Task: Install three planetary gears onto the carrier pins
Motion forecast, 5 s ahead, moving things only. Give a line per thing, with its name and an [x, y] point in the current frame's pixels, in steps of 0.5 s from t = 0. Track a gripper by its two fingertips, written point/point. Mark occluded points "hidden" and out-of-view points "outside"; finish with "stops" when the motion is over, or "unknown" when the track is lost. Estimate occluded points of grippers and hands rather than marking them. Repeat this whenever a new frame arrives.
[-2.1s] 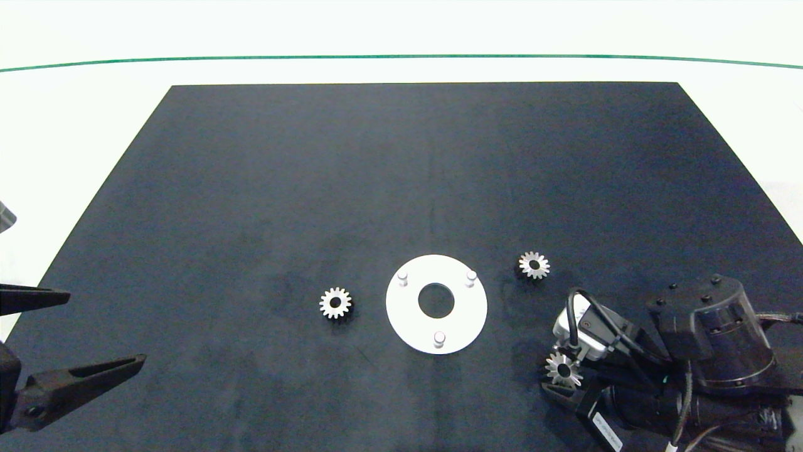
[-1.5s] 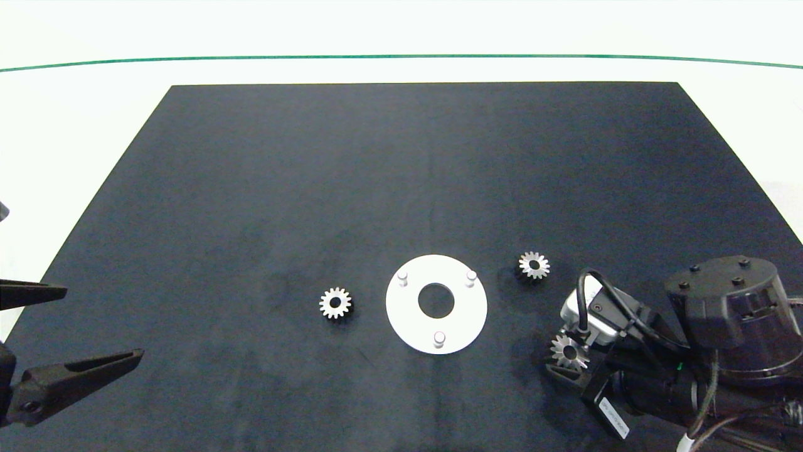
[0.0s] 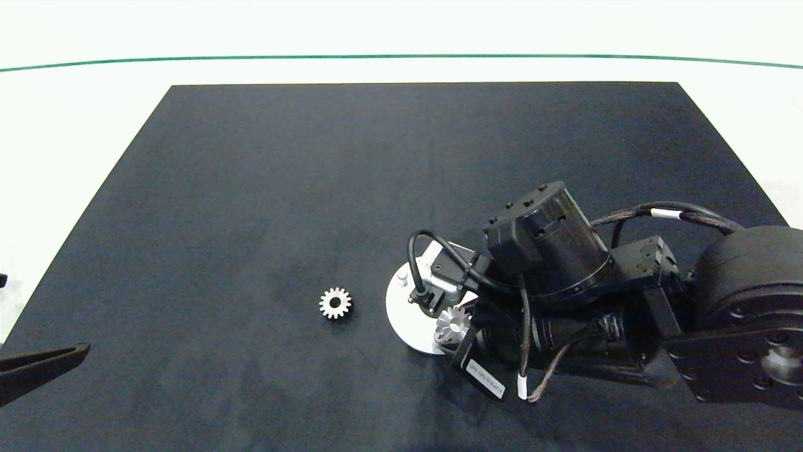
small silver gear: [453, 328] [448, 332] [443, 333] [438, 334] stops
robot's left gripper: outside/[80, 344] outside/[79, 342] outside/[79, 342] outside/[78, 342] outside/[77, 341] outside/[75, 341] outside/[74, 341] outside/[73, 340] outside/[72, 340] outside/[61, 333] outside/[58, 340]
robot's right gripper: [449, 328]/[453, 322] [443, 333]/[447, 327] [439, 335]/[442, 329] [432, 336]/[435, 329] [436, 339]/[439, 333] [437, 337]/[440, 331] [435, 337]/[438, 331] [425, 348]/[441, 317] [414, 369]/[451, 299] [457, 326]/[500, 262] [598, 301]/[654, 246]

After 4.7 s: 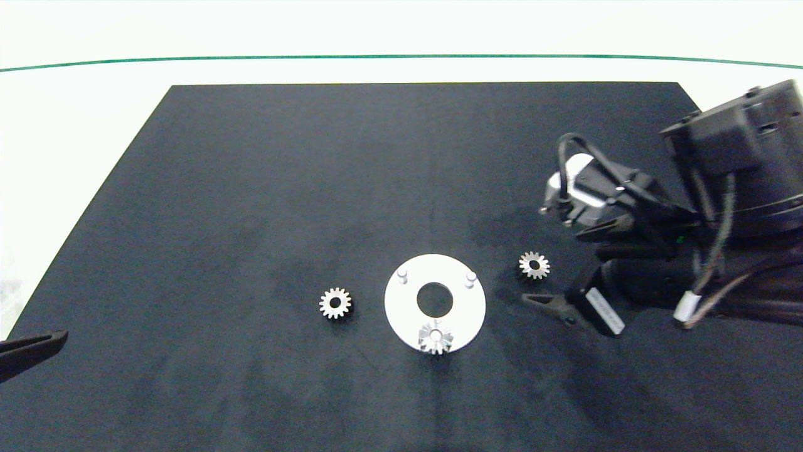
robot's right gripper: [528, 294]/[580, 235] [600, 294]/[655, 247] [550, 289]/[601, 249] [519, 283]/[567, 247] [508, 280]/[552, 246] [507, 280]/[543, 252] [511, 277]/[539, 254] [513, 274]/[535, 257] [517, 271]/[532, 260] [521, 269]/[530, 263] [525, 267]/[527, 266]

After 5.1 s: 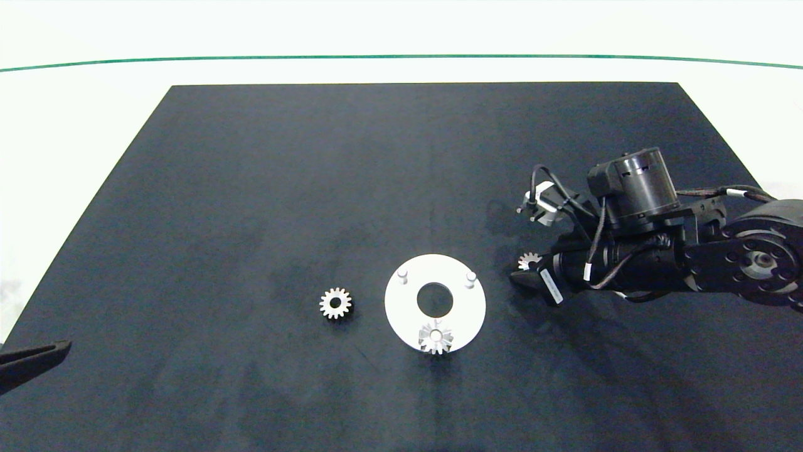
small silver gear: [529, 266] [535, 264] [512, 262] [492, 263] [486, 268] [480, 271] [476, 270] [472, 270] [472, 272] [470, 277] [470, 279]
robot's right gripper: [526, 267]/[526, 266] [529, 264]/[529, 263] [512, 256]/[512, 256] [481, 269]/[482, 269] [478, 274]/[478, 273] [474, 266]/[474, 266] [470, 265]/[470, 265] [467, 268]/[468, 267] [446, 289]/[487, 250] [443, 291]/[490, 247] [494, 291]/[544, 243]

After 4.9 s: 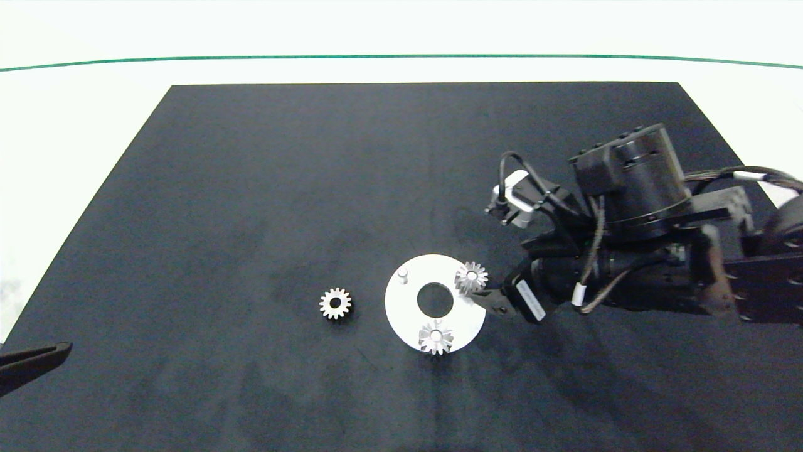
robot's left gripper: outside/[62, 343] [18, 295]/[102, 362] [98, 291]/[171, 351] [188, 280]/[247, 332] [220, 289]/[276, 337] [250, 290]/[309, 330] [273, 281]/[334, 317] [283, 285]/[342, 321] [289, 288]/[348, 324] [297, 289]/[355, 323] [305, 290]/[359, 320]
robot's right gripper: [478, 290]/[528, 243] [639, 351]/[697, 295] [689, 380]/[748, 315] [705, 368]/[768, 302] [706, 367]/[768, 301] [704, 368]/[766, 302] [702, 368]/[765, 303] [701, 368]/[762, 303] stops

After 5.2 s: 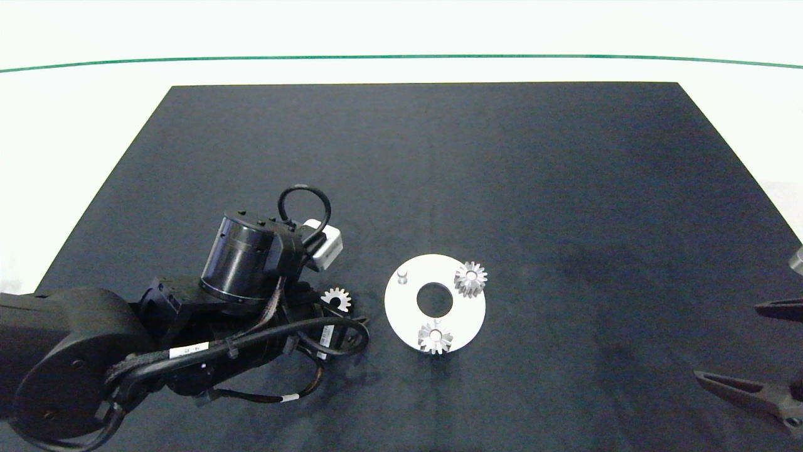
small silver gear: [336, 304] [336, 304] [336, 304] [338, 304] [340, 304] [340, 304] [340, 303] [340, 302] [343, 295] [349, 253] [378, 251]
robot's left gripper: [310, 291]/[360, 318] [318, 293]/[359, 315] [322, 298]/[354, 315] [327, 300]/[350, 312] [331, 303]/[345, 310] [335, 305]/[341, 308] [338, 307]/[338, 307] [337, 307]/[337, 307] [344, 293]/[344, 293] [348, 254]/[348, 254] [377, 252]/[377, 252]
robot's right gripper: [697, 370]/[759, 305] [697, 370]/[758, 305] [697, 371]/[758, 306] [697, 371]/[758, 306] [695, 377]/[754, 310] [693, 380]/[751, 313] [693, 381]/[751, 313] [694, 381]/[752, 313] [709, 382]/[766, 308] [741, 391]/[794, 307] [772, 400]/outside

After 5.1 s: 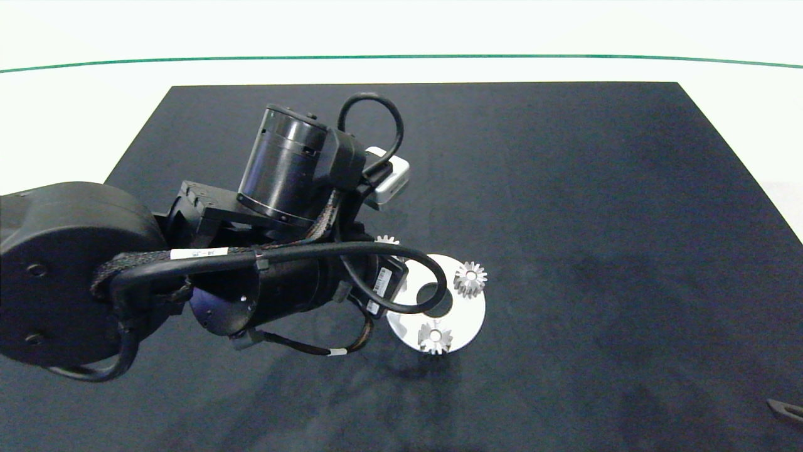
small silver gear: [386, 251] [401, 256] [407, 262] [406, 264] [405, 265] [403, 266] [400, 266] [399, 271] stops
robot's left gripper: [384, 254]/[384, 254] [398, 258]/[398, 258] [402, 263]/[402, 263] [401, 268]/[401, 268] [401, 267]/[401, 267] [399, 266]/[399, 266] [395, 264]/[395, 264] [370, 248]/[425, 290] [370, 250]/[425, 292] [337, 258]/[394, 305] [170, 261]/[243, 304]

